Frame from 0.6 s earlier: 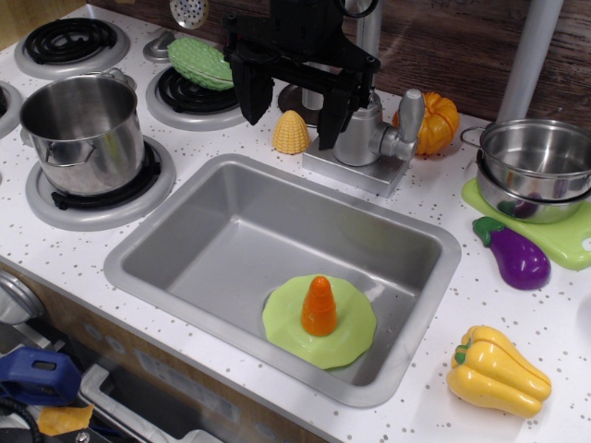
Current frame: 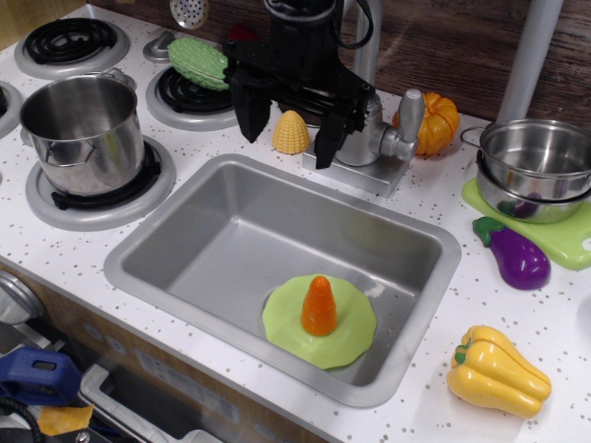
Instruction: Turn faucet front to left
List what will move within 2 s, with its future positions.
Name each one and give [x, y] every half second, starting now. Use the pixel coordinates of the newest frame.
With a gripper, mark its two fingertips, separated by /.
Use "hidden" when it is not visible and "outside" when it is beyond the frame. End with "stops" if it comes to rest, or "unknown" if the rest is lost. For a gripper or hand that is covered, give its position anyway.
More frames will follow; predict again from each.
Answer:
silver curved faucet spout: [343, 50] [343, 50] [343, 50] [328, 37] [318, 28]
black robot gripper: [251, 141]/[321, 168] [270, 132]/[338, 159] [274, 90]/[341, 114] [262, 71]/[306, 89] [251, 52]/[277, 63]

